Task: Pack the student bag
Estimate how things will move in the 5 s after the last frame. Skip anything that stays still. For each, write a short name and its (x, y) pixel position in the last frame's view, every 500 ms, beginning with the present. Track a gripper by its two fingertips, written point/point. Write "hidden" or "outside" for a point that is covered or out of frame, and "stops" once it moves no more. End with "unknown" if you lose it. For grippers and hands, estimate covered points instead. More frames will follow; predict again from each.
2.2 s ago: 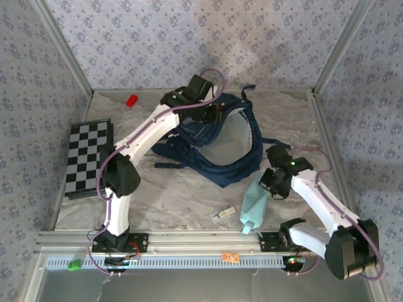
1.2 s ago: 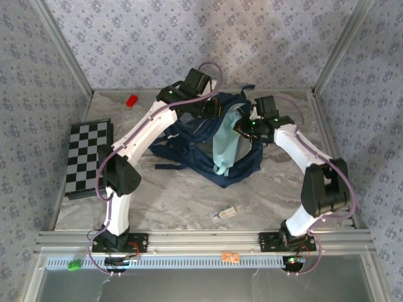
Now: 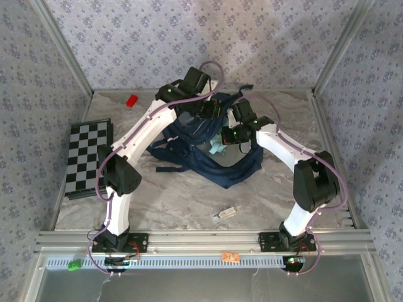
navy blue backpack: (213, 140) (213, 140) (213, 139) (212, 138) (212, 138) (213, 138) (217, 135) (223, 133) stops
left gripper: (220, 112)/(220, 109) (221, 114)/(220, 108) (212, 120)/(210, 113) (186, 135)/(190, 127) (178, 143)/(187, 134) (186, 141)/(190, 137) (195, 139)/(197, 137) (200, 141)/(201, 138) (200, 141)/(201, 139) (200, 139)/(201, 136) (198, 138)/(199, 135)
right gripper: (222, 140)/(222, 130) (228, 140)/(229, 132) (233, 148)/(235, 141) (227, 163)/(230, 156) (216, 164)/(218, 157) (220, 158)/(221, 152) (232, 140)/(234, 136) (229, 151)/(230, 145) (213, 155)/(215, 150) (205, 152)/(207, 149) (204, 151)/(207, 147)

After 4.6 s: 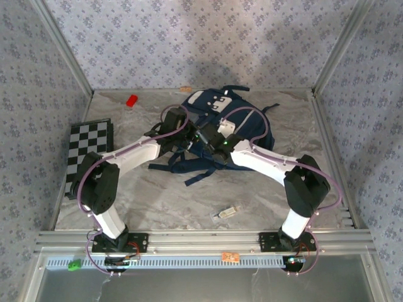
navy blue backpack: (224, 133) (223, 133) (222, 133) (216, 132) (209, 129) (209, 129) (208, 130) (207, 130) (213, 129) stops
left gripper: (200, 138)/(201, 135) (198, 138)/(199, 135) (197, 138)/(198, 135) (191, 131)/(193, 129) (188, 131)/(190, 127) (196, 143)/(200, 134) (202, 147)/(205, 140) (200, 142)/(202, 139) (187, 135)/(193, 129) (187, 150)/(193, 142) (192, 149)/(194, 144)
right gripper: (205, 151)/(207, 148) (204, 150)/(207, 147) (203, 150)/(206, 147) (211, 157)/(214, 154) (217, 161)/(220, 159) (212, 161)/(214, 159) (208, 161)/(211, 159) (221, 160)/(223, 158) (205, 164)/(208, 162) stops

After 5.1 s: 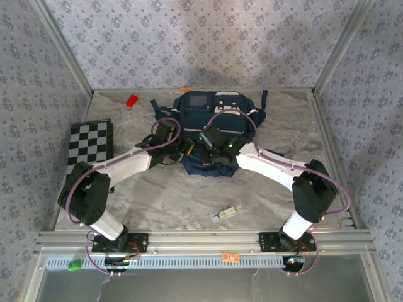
left gripper: (193, 147)/(195, 144) (184, 141)/(185, 138) (178, 128)/(180, 125) (181, 136)/(186, 130) (193, 146)/(195, 143) (188, 144)/(190, 142) (184, 142)/(185, 140) (190, 146)/(191, 143) (196, 150)/(198, 146) (203, 153)/(204, 148) (208, 153)/(210, 146)
right gripper: (203, 164)/(205, 162) (221, 164)/(224, 162) (213, 167)/(215, 165) (204, 168)/(206, 166) (203, 167)/(206, 165) (217, 165)/(219, 163) (227, 157)/(229, 155) (224, 154)/(230, 154) (221, 150)/(231, 153) (219, 147)/(231, 150) (220, 144)/(229, 143)

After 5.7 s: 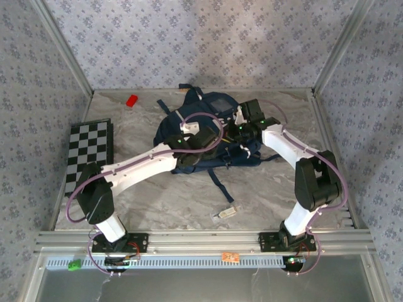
left gripper: (216, 154)/(219, 145) (226, 151)/(225, 136) (227, 148)/(225, 134) (217, 145)/(213, 138) (217, 141)/(217, 134) (219, 141)/(220, 133) (219, 138)/(219, 132) (213, 143)/(216, 136) (208, 146)/(211, 139) (204, 145)/(207, 142) (208, 147)/(212, 142)
right gripper: (222, 139)/(226, 134) (222, 138)/(225, 134) (219, 137)/(222, 134) (215, 136)/(217, 132) (217, 136)/(219, 133) (220, 134)/(222, 131) (220, 131)/(222, 128) (219, 130)/(221, 127) stops

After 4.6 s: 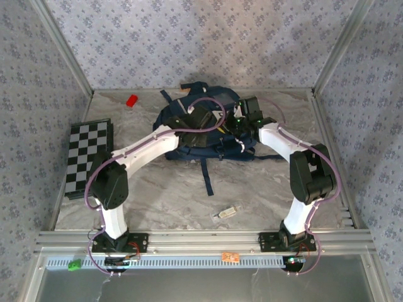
left gripper: (203, 145)/(207, 142) (210, 146)/(214, 140) (220, 143)/(225, 131) (219, 141)/(224, 130) (216, 142)/(223, 131) (203, 146)/(209, 141) (198, 148)/(202, 146) (200, 150)/(204, 148) (205, 153)/(209, 150) (211, 154)/(215, 151) (210, 154)/(214, 151)
right gripper: (217, 128)/(220, 125) (218, 128)/(221, 125) (220, 129)/(222, 126) (220, 129)/(222, 126) (220, 129)/(222, 126) (215, 128)/(218, 125) (211, 129)/(214, 126) (214, 131)/(217, 128) (217, 135)/(219, 132) (217, 141)/(220, 137) (214, 140)/(216, 136)

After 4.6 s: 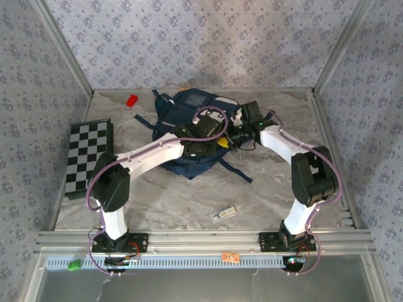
left gripper: (212, 155)/(217, 152) (209, 154)/(213, 151) (187, 153)/(191, 150) (190, 150)/(194, 148) (196, 151)/(200, 148) (198, 151)/(202, 148) (198, 151)/(202, 148) (197, 152)/(201, 149) (190, 153)/(194, 149) (181, 151)/(184, 146) (177, 143)/(181, 138)
right gripper: (217, 142)/(220, 138) (213, 140)/(215, 136) (213, 137)/(215, 134) (224, 126)/(225, 124) (226, 138)/(221, 131) (222, 144)/(216, 135) (218, 140)/(213, 133) (218, 133)/(217, 130) (224, 125)/(225, 123) (229, 122)/(230, 120) (228, 123)/(230, 121)

